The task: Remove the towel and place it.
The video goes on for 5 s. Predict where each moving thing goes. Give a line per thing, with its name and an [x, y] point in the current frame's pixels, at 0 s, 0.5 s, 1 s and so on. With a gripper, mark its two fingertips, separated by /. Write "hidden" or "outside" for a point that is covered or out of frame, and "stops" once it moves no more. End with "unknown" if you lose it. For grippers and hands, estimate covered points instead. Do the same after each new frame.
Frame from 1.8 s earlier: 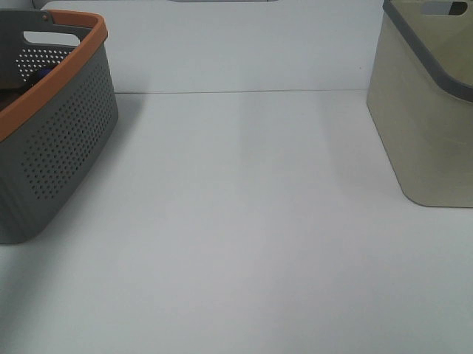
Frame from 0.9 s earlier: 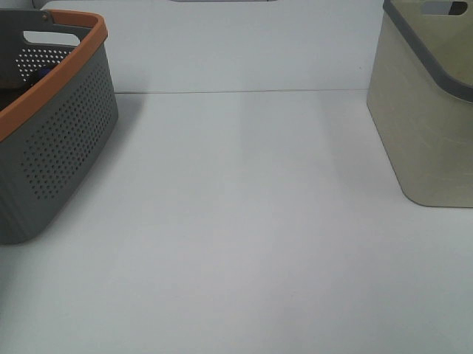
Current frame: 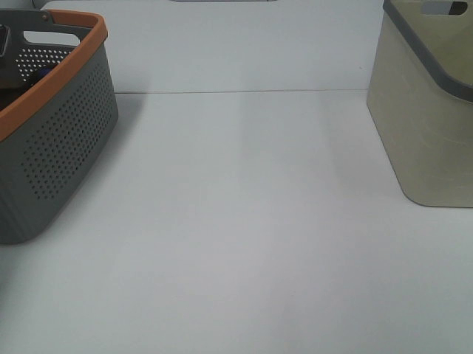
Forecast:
brown towel: [6, 99] [6, 99] [6, 99] [6, 99] [6, 99] [6, 99] [6, 96] [8, 84] [13, 67] [16, 55] [73, 53]

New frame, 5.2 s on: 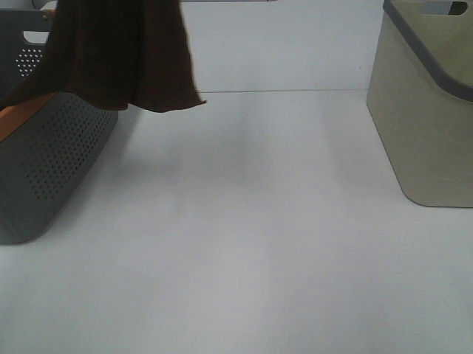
brown towel: [115, 56] [190, 76] [339, 85] [289, 98] [327, 100] [314, 100] [309, 99] [314, 98] [306, 100] stops
right gripper: outside [442, 140]/[470, 105] [396, 116]/[433, 82] [370, 107]/[402, 76] [333, 117]/[355, 98] [315, 126]/[319, 121] [298, 139]/[301, 135] [279, 150]/[282, 145] [272, 136]/[275, 132] [277, 122]/[280, 117] [280, 127]/[283, 122]

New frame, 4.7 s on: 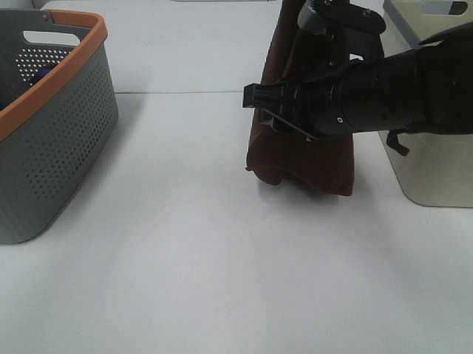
brown towel: [305, 99] [305, 98] [305, 98] [304, 98] [288, 106] [273, 115] [261, 122] [262, 125] [262, 129] [257, 132] [256, 136]
right gripper: [279, 117]/[282, 112] [280, 132]/[283, 127] [280, 147]/[283, 142] [282, 159]/[285, 154] [299, 127]/[302, 122] [316, 94]/[318, 89] [324, 72]/[326, 66] [314, 76]/[316, 70] [303, 75]/[304, 69] [277, 67]/[280, 60] [270, 82]/[273, 74]

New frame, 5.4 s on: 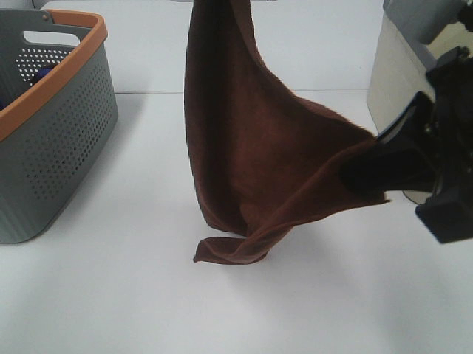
brown towel: [263, 144] [314, 113] [271, 78] [273, 56] [250, 44] [243, 49] [253, 48] [253, 81] [253, 113] [252, 143] [251, 169]
left gripper: outside outside outside outside outside outside outside outside outside [168, 135]/[177, 137] [152, 170]/[173, 173]
right gripper: [341, 177]/[343, 170] [436, 64]/[437, 58] [368, 7]/[371, 6] outside outside outside outside outside outside [318, 143]/[328, 141] [312, 193]/[337, 184]

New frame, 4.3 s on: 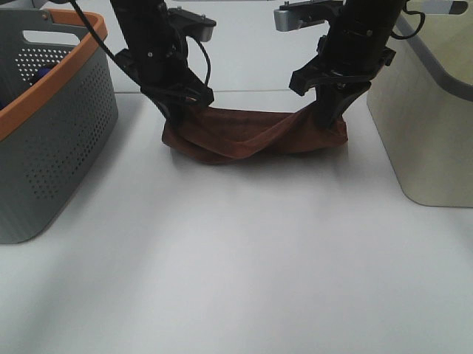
brown towel: [253, 134] [251, 160] [250, 186] [249, 206] stops
left gripper: [174, 124]/[179, 125] [158, 159]/[174, 161] [141, 193]/[170, 197] [130, 210]/[169, 216] [137, 153]/[180, 169] [104, 62]/[161, 82] [59, 10]/[122, 29] outside outside outside outside
right gripper: [320, 127]/[325, 126] [314, 177]/[334, 170] [308, 226]/[343, 214] [300, 251]/[347, 234] [282, 175]/[333, 163] [288, 91]/[343, 83] outside outside outside outside outside

